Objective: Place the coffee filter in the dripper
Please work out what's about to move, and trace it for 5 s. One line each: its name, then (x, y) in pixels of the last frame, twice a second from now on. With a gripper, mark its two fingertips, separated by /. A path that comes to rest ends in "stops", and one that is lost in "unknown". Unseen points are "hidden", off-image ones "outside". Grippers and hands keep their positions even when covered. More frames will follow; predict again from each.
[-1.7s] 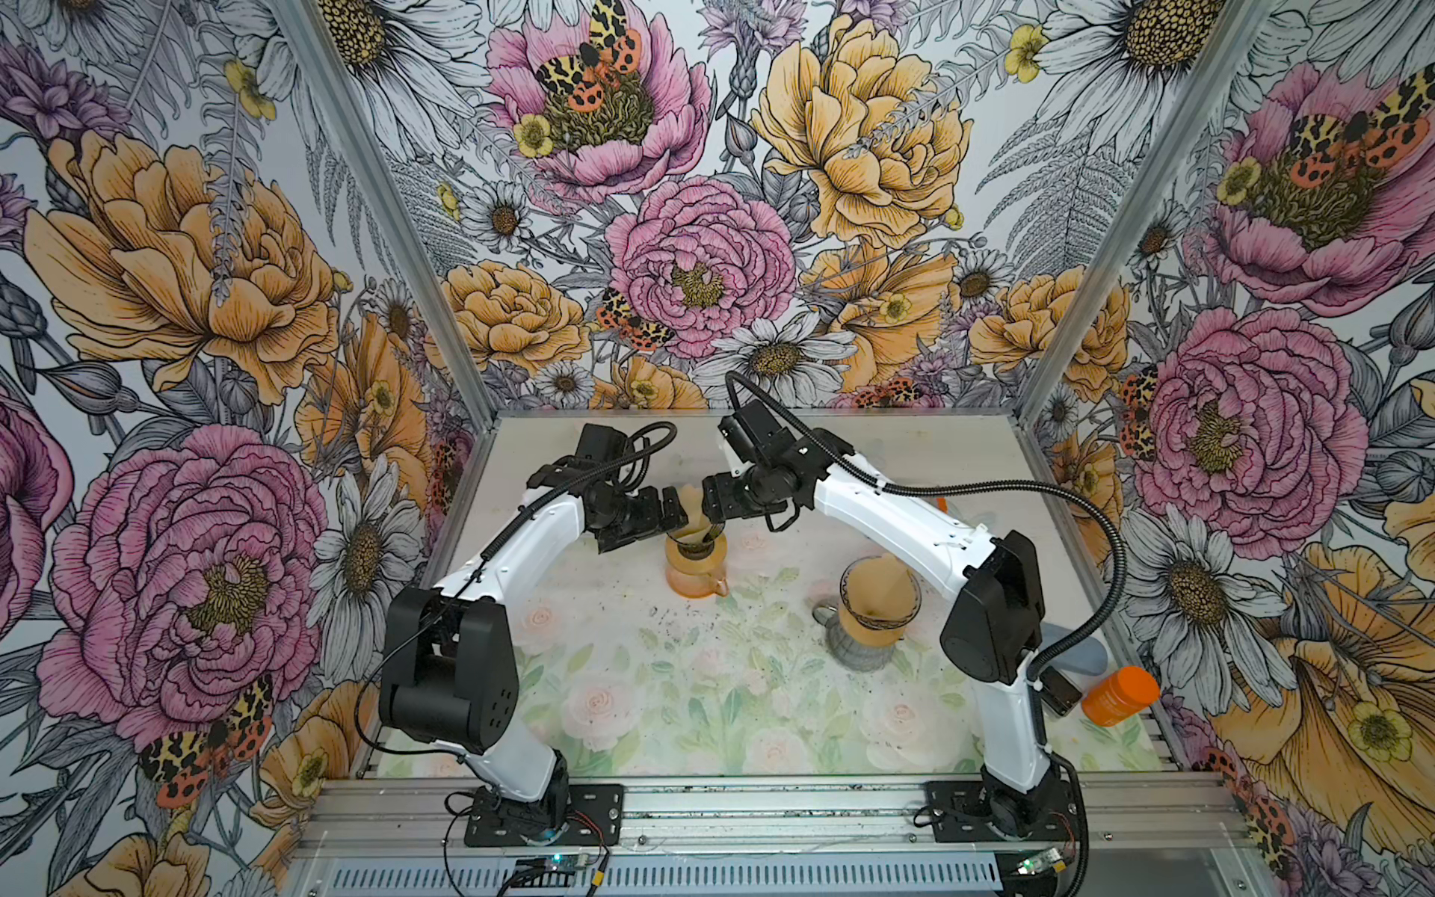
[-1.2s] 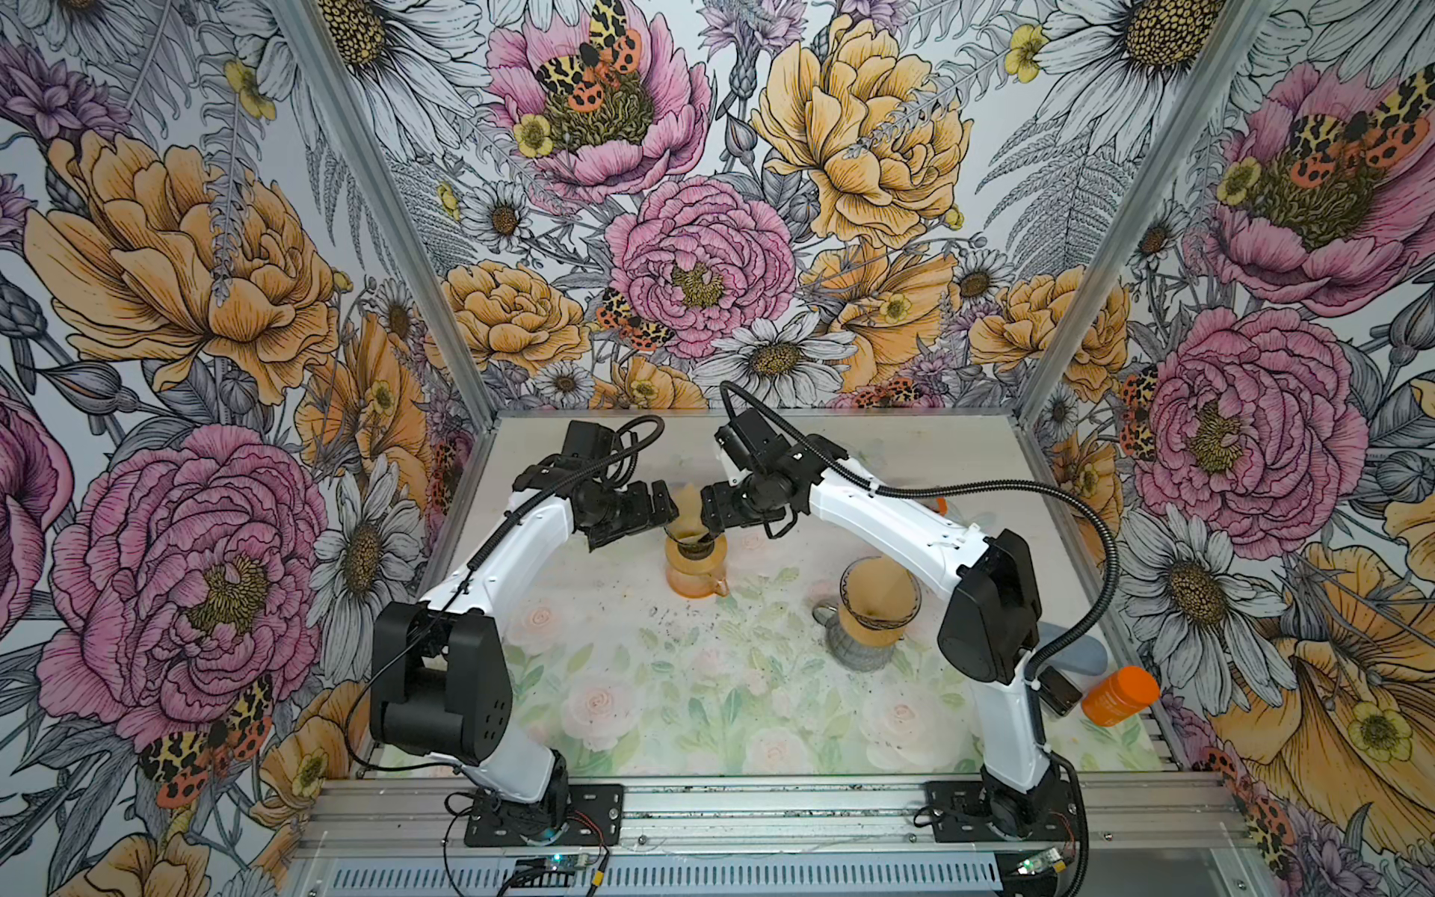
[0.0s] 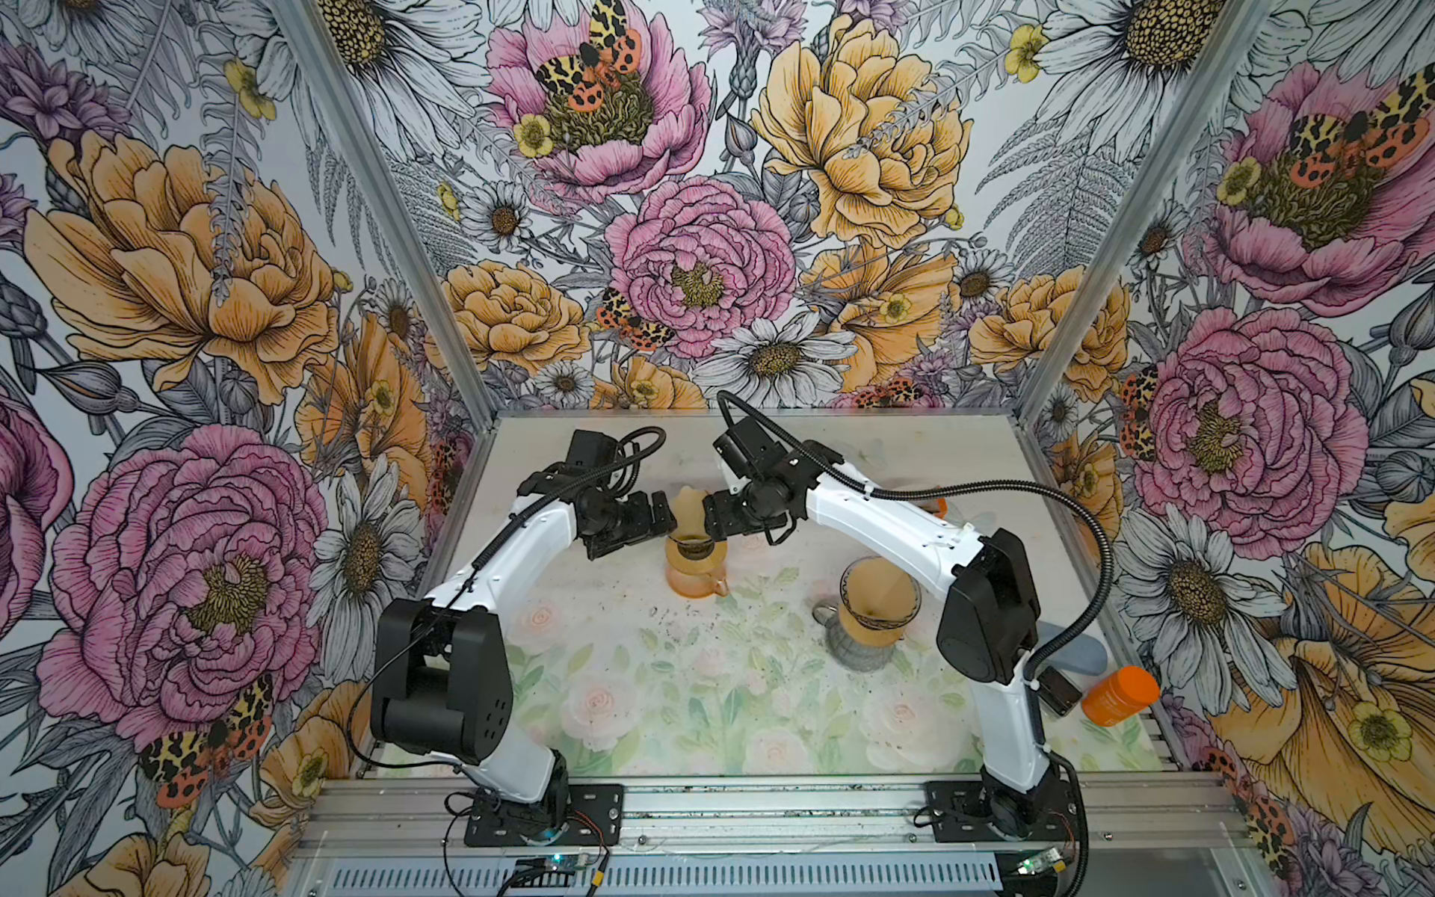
robot's left gripper: (625, 542)/(675, 525) (630, 544)/(681, 528) (631, 533)/(682, 517) (634, 538)/(684, 524) (632, 537)/(682, 523) (636, 537)/(685, 522) (633, 527)/(682, 512) (630, 522)/(681, 510) (625, 515)/(677, 507) (623, 513)/(675, 507) (580, 504)/(635, 491)
robot's right gripper: (708, 528)/(747, 519) (709, 524)/(749, 516) (707, 503)/(747, 496) (702, 509)/(741, 503) (702, 518)/(740, 512) (702, 519)/(740, 513) (702, 519)/(740, 513) (707, 503)/(747, 495) (727, 493)/(776, 481) (749, 505)/(804, 490) (779, 489)/(838, 477)

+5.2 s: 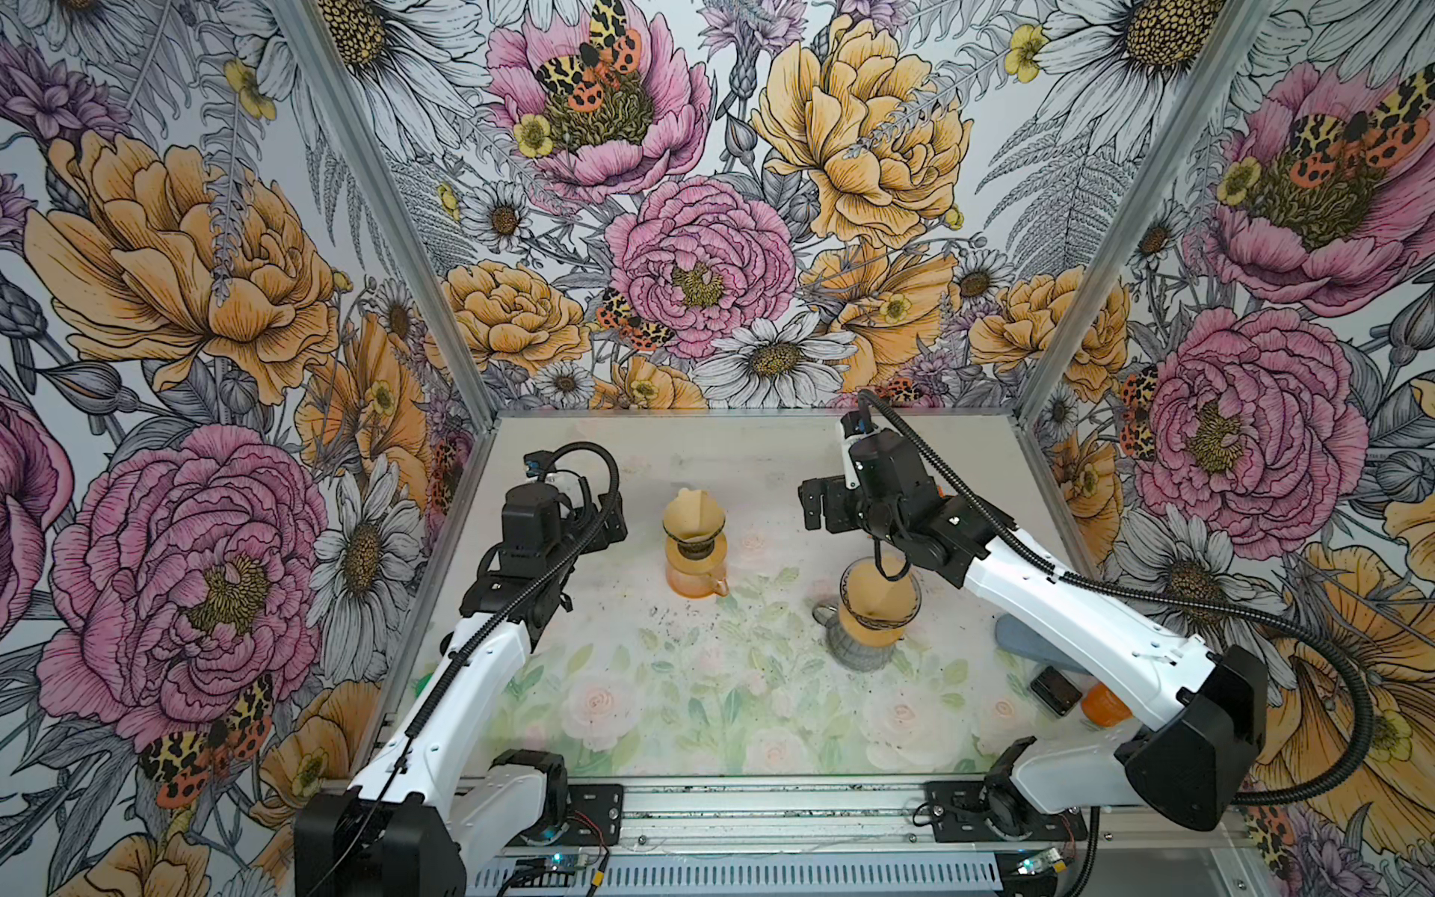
robot's left gripper: (561, 510)/(618, 497) (530, 514)/(590, 503) (515, 511)/(575, 499) (536, 519)/(593, 512) stops
robot's right gripper: (802, 489)/(863, 480) (844, 487)/(907, 484) (876, 491)/(940, 491) (905, 493)/(970, 498) (940, 504)/(1004, 514) (943, 519)/(1005, 527) (938, 523)/(997, 528) (929, 519)/(987, 522) stops

